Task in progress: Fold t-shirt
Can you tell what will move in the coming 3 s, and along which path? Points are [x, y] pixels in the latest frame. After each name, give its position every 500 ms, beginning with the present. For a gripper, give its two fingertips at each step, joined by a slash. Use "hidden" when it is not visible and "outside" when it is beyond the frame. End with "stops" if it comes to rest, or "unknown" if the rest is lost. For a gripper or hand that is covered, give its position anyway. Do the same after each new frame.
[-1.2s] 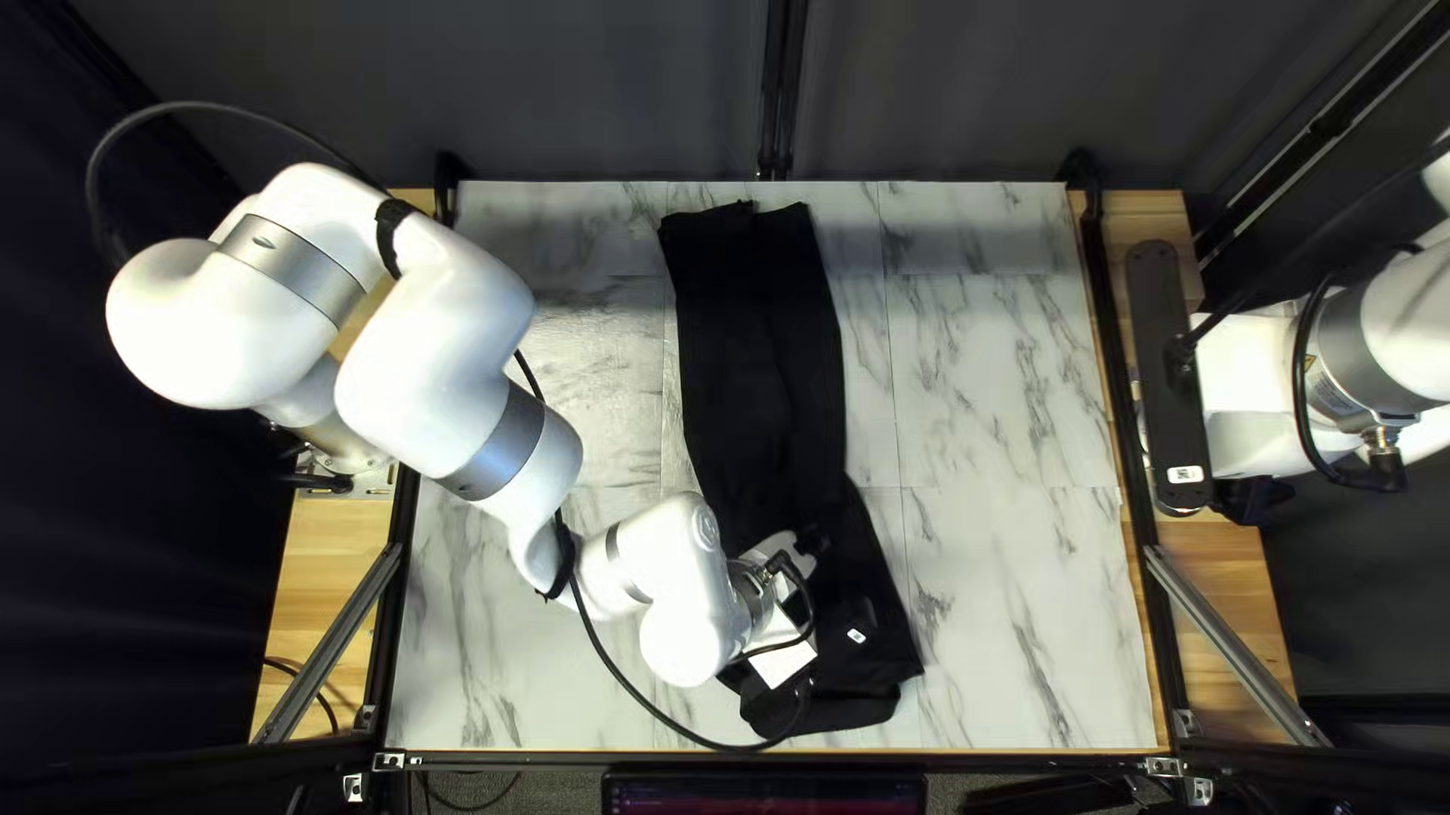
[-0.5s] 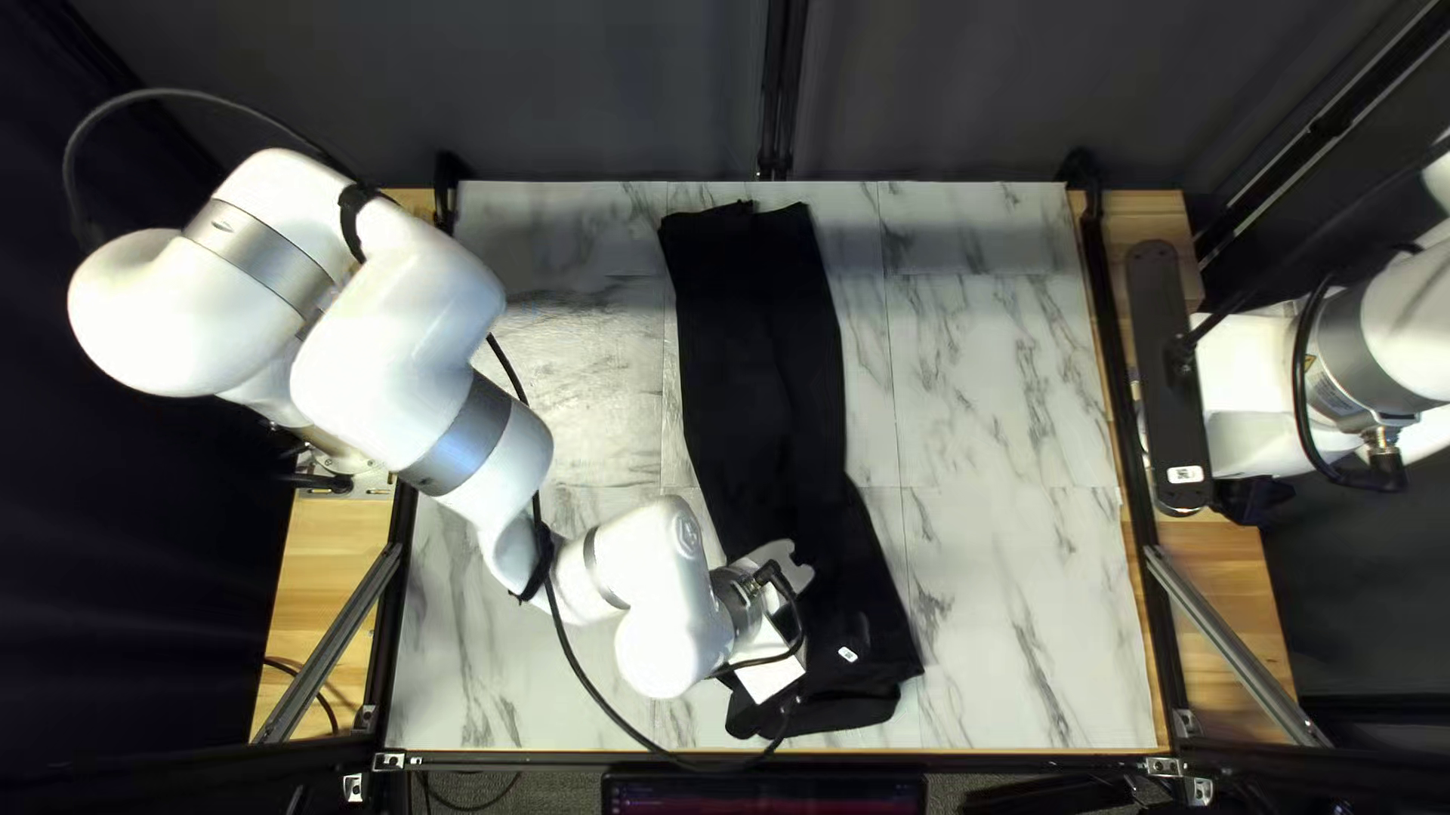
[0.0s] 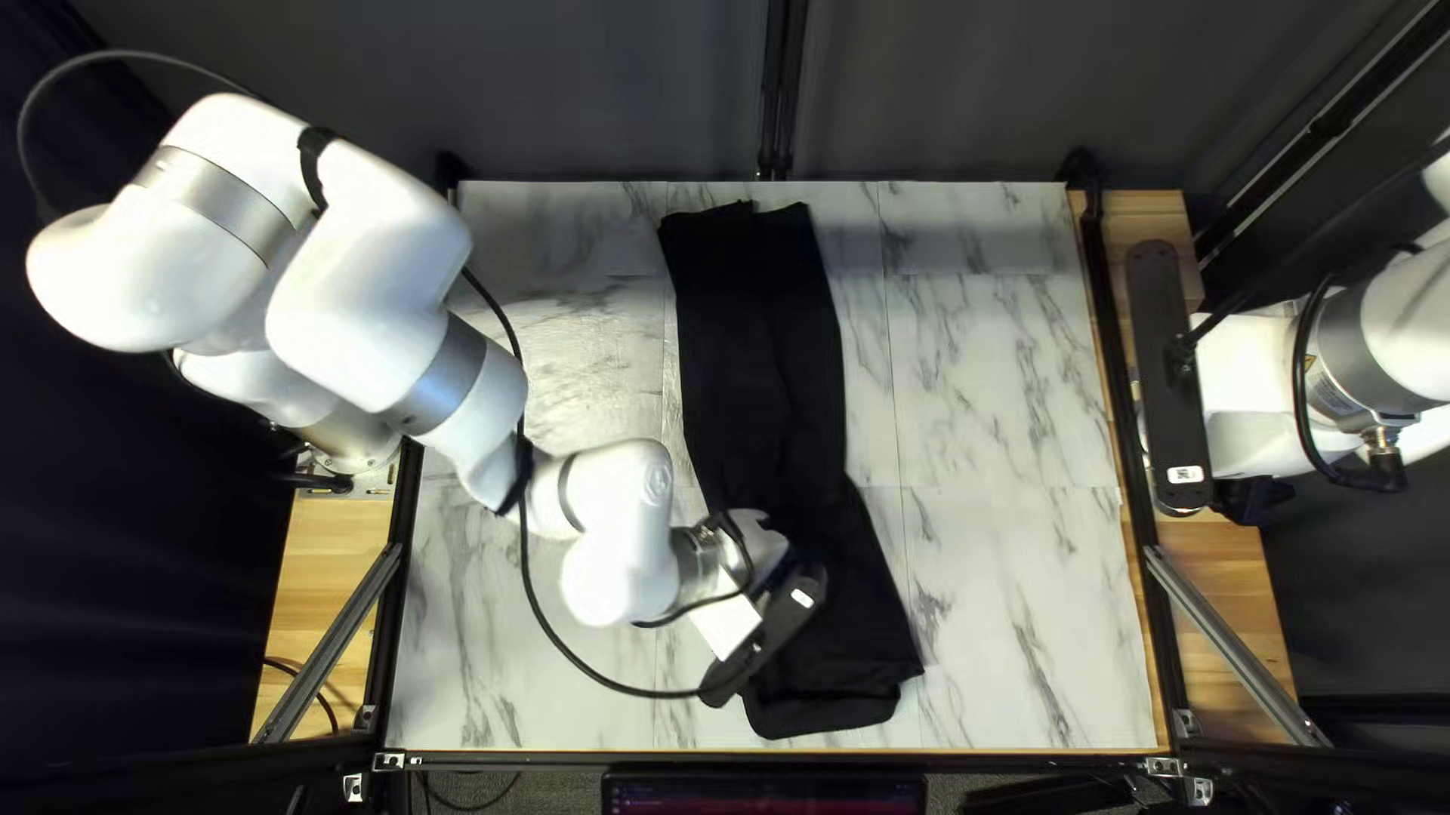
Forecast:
left gripper: [775, 627]/[784, 618] [751, 628]/[760, 619] [733, 641]/[743, 631] [729, 642]/[742, 628] [715, 660]/[770, 605] [714, 615]/[782, 564] [723, 570]/[797, 527]

